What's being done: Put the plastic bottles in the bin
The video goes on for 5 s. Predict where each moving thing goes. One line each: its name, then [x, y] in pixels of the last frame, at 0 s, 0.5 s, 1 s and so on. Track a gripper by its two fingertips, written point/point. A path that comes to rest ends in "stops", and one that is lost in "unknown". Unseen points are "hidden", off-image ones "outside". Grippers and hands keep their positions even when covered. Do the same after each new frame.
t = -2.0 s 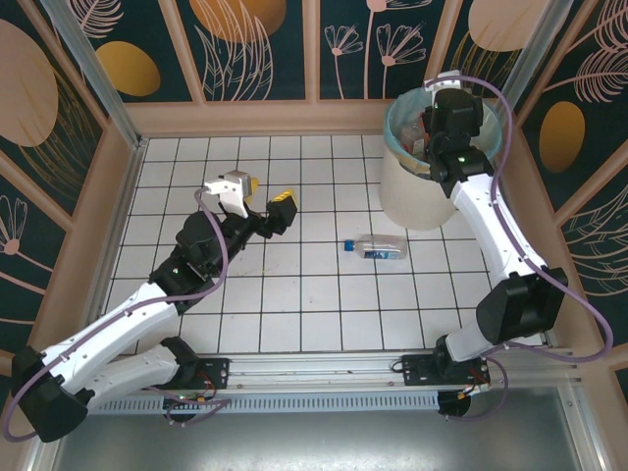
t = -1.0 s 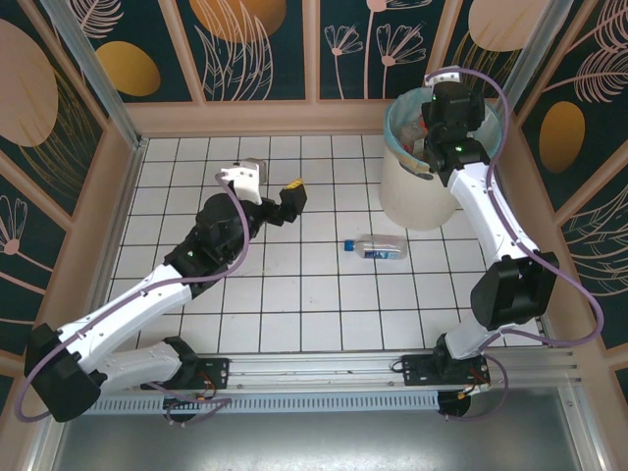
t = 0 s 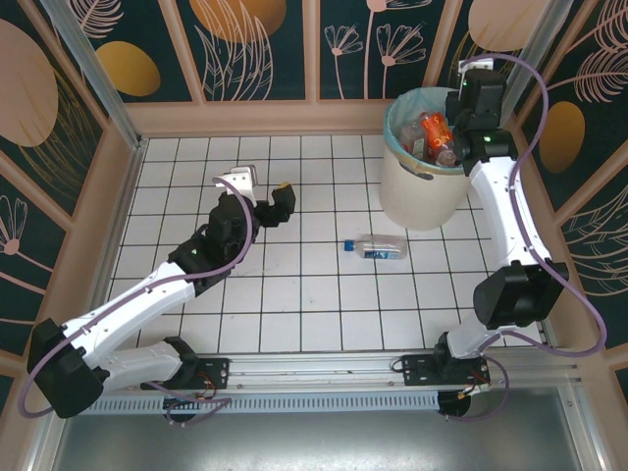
clear plastic bottle with blue cap: [378, 247] [378, 247] [378, 247] [378, 247] [378, 247] [378, 248] [379, 249] [380, 250] [378, 231] [374, 207] [370, 184]
robot's left gripper: [249, 187]/[285, 185] [248, 190]/[284, 187] [244, 193]/[281, 189] [246, 195]/[284, 193] [315, 197]/[340, 217] [357, 227]/[368, 257] [365, 240]/[371, 259] [366, 243]/[370, 259] [361, 218]/[367, 234] [349, 180]/[359, 196] [346, 173]/[355, 190]
robot's right gripper: [463, 96]/[488, 95] [454, 106]/[489, 101] [443, 101]/[481, 96] [439, 111]/[461, 109] [425, 143]/[449, 144] [414, 156]/[439, 156] [409, 154]/[433, 154] [409, 154]/[433, 153] [397, 150]/[422, 146] [384, 167]/[410, 145] [384, 197]/[407, 162]

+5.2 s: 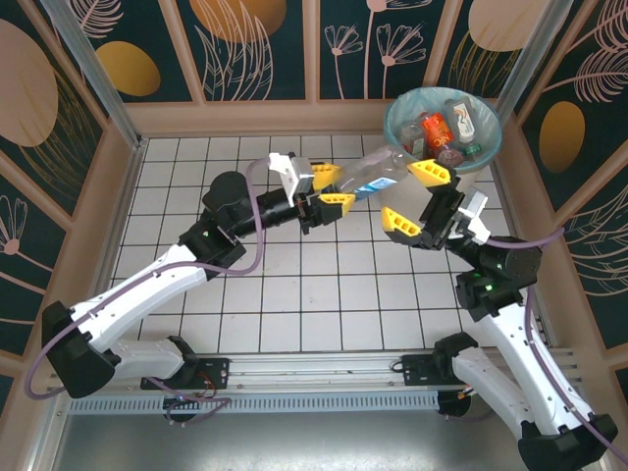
clear plastic bottle with blue cap: [368, 175] [362, 187] [366, 199] [387, 160] [412, 106] [416, 117] [418, 124] [427, 130] hidden hidden hidden
robot's left gripper: [343, 174]/[352, 192] [339, 180]/[344, 202] [347, 193]/[350, 215] [341, 184]/[347, 223] [251, 171]/[286, 189] [220, 203]/[258, 207] [207, 219]/[245, 219] [208, 220]/[246, 219] [210, 221]/[248, 220] [216, 216]/[255, 214] [178, 211]/[219, 200]
robot's right gripper: [385, 205]/[408, 166] [378, 213]/[398, 169] [364, 217]/[373, 174] [363, 209]/[371, 181] [390, 87]/[415, 74] [383, 92]/[404, 83] [379, 96]/[399, 88] [393, 94]/[413, 86] [395, 108]/[429, 97] [394, 121]/[418, 114] [390, 136]/[415, 130]

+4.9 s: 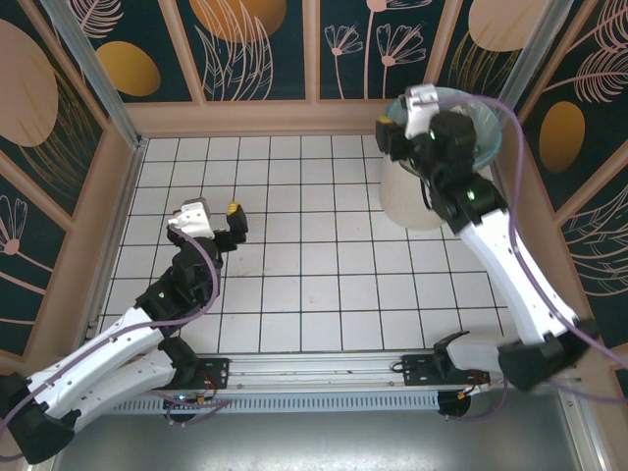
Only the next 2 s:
robot's left gripper: [189, 212]/[230, 204] [147, 217]/[184, 199] [142, 240]/[175, 223] [159, 222]/[193, 213] [163, 218]/[197, 211]
robot's right gripper: [383, 119]/[409, 113] [381, 200]/[401, 194] [411, 224]/[434, 220] [424, 228]/[447, 229] [425, 210]/[458, 215]

